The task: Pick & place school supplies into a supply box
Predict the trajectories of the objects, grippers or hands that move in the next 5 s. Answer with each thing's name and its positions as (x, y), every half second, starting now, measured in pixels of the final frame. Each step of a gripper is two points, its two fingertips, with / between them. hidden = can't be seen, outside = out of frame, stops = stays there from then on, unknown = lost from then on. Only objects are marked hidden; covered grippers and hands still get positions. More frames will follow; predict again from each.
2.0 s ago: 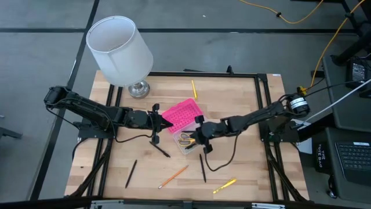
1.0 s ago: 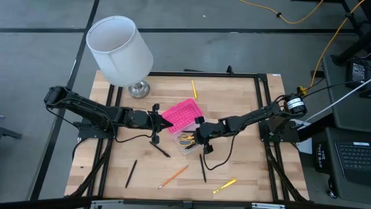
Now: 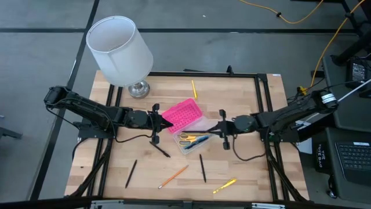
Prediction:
robot's left gripper: (173, 125)/(173, 125) (172, 132)/(172, 132) (167, 141)/(167, 141) (171, 147)/(171, 147) (172, 146)/(171, 146) (170, 140)/(169, 145) (163, 141)/(162, 146) (158, 143)/(157, 148) (156, 144)/(156, 147) (160, 146)/(159, 149) (159, 148)/(159, 149)

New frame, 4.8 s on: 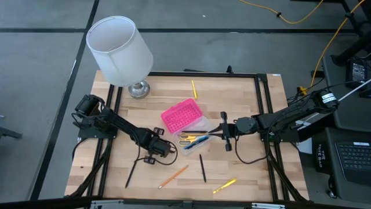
black pen: (163, 149) (162, 149) (165, 146) (167, 142) (170, 140) (179, 138) (188, 136) (194, 135) (195, 136) (197, 137) (198, 138)
robot's left gripper: (159, 148)/(159, 149) (158, 149)/(157, 149) (161, 144)/(161, 145) (166, 144)/(166, 144) (169, 140)/(169, 140) (177, 134)/(177, 134) (191, 134)/(191, 134) (192, 137)/(193, 137) (191, 135)/(191, 137) (190, 135)/(191, 137) (183, 138)/(183, 139)
robot's right gripper: (209, 134)/(208, 133) (209, 134)/(208, 133) (209, 134)/(209, 133) (209, 134)/(209, 133) (208, 131)/(208, 130) (208, 131)/(208, 129) (212, 119)/(212, 118) (213, 117)/(214, 116) (213, 117)/(214, 116) (213, 117)/(214, 116) (212, 122)/(212, 120)

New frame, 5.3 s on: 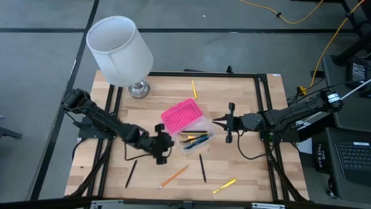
robot's left gripper: (174, 144)/(174, 144) (172, 148)/(172, 148) (176, 145)/(176, 145) (172, 133)/(172, 133) (170, 125)/(170, 125) stops
robot's right gripper: (212, 122)/(212, 120) (212, 122)/(212, 120) (213, 126)/(213, 124) (215, 131)/(215, 130) (215, 140)/(215, 140) (208, 164)/(208, 163) (205, 164)/(206, 164) (209, 161)/(209, 159) (207, 160)/(209, 157) (202, 164)/(204, 160) (202, 163)/(205, 160)

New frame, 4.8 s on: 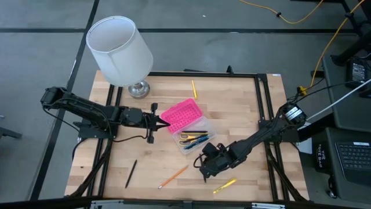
robot's right gripper: (202, 163)/(205, 160) (202, 163)/(205, 160) (200, 163)/(203, 160) (202, 161)/(205, 158) (206, 159)/(207, 157) (207, 158)/(208, 156) (208, 158)/(208, 155) stops

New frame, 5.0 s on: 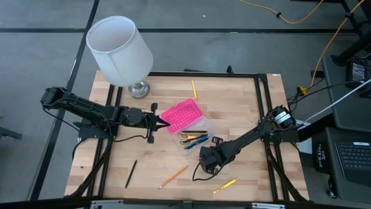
black pen: hidden hidden hidden hidden (216, 151) (211, 145) (203, 134) (198, 135) (197, 135) stops
robot's right gripper: (210, 156)/(210, 154) (210, 157)/(210, 155) (211, 158)/(211, 157) (211, 152)/(211, 151) (213, 151)/(213, 150) (207, 146)/(207, 145) (201, 133)/(200, 132) (199, 136)/(198, 135) stops

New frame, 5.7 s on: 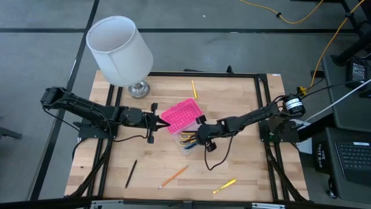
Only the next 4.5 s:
robot's left gripper: (170, 125)/(170, 125) (170, 125)/(170, 125) (170, 125)/(170, 125) (170, 124)/(170, 124) (165, 132)/(165, 132) (160, 137)/(160, 137) (168, 153)/(168, 153) (174, 166)/(174, 166) (174, 173)/(174, 173) (174, 173)/(174, 173)
robot's right gripper: (196, 136)/(196, 134) (196, 136)/(196, 135) (197, 140)/(195, 136) (196, 135)/(196, 134) (200, 131)/(200, 131) (206, 131)/(206, 131) stops

